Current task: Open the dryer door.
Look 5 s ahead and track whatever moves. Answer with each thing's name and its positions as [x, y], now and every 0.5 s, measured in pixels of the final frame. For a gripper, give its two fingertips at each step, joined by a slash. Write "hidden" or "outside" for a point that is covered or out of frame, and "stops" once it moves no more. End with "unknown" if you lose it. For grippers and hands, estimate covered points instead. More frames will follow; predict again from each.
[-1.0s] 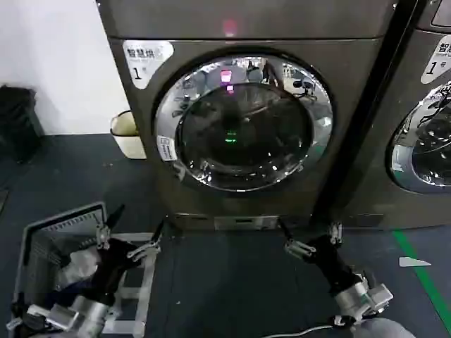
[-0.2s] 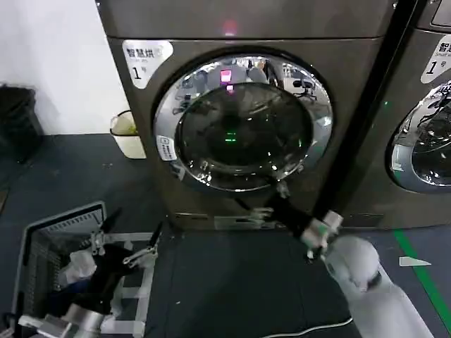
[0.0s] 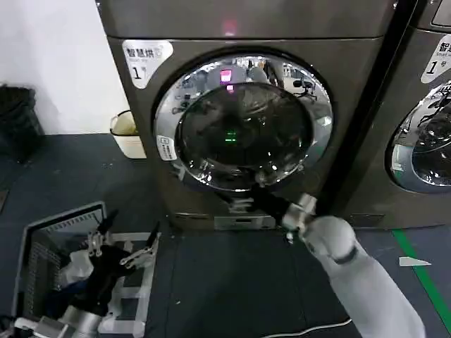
round chrome-rimmed glass dryer door: [243, 123] [243, 123] [243, 123] [243, 124] [242, 131] [243, 140] [251, 153] [258, 165] [260, 169] [261, 170] [276, 183]
left gripper: [118, 210]/[159, 222] [114, 212]/[156, 224] [116, 213]/[158, 226] [116, 212]/[158, 226] [111, 210]/[152, 222] [100, 204]/[141, 214] [104, 193]/[140, 206] [107, 183]/[140, 197] [138, 179]/[166, 203] [175, 176]/[200, 211] [214, 182]/[236, 213]
right gripper: [214, 192]/[243, 171] [183, 180]/[208, 152] [162, 172]/[185, 146] [153, 175]/[176, 148] [151, 190]/[174, 156] [163, 214]/[181, 177] [189, 248]/[199, 205] [215, 283]/[216, 234] [252, 279]/[251, 233] [290, 266]/[289, 226] [348, 207]/[365, 183]

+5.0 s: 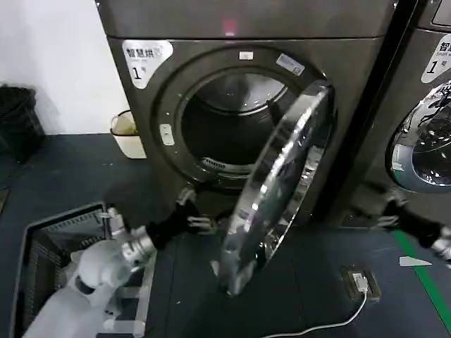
round chrome-rimmed glass dryer door: [276, 183] [307, 201] [366, 211] [395, 207] [411, 196] [415, 188] [416, 184] stops
left gripper: [214, 182]/[236, 213] [249, 201]/[272, 239] [307, 221]/[326, 264] [355, 218]/[378, 259] [382, 214]/[408, 254] [361, 204]/[385, 237] [354, 198]/[382, 229] [350, 184]/[387, 217] [330, 174]/[373, 208] [255, 185]/[280, 219] [176, 203]/[191, 233]

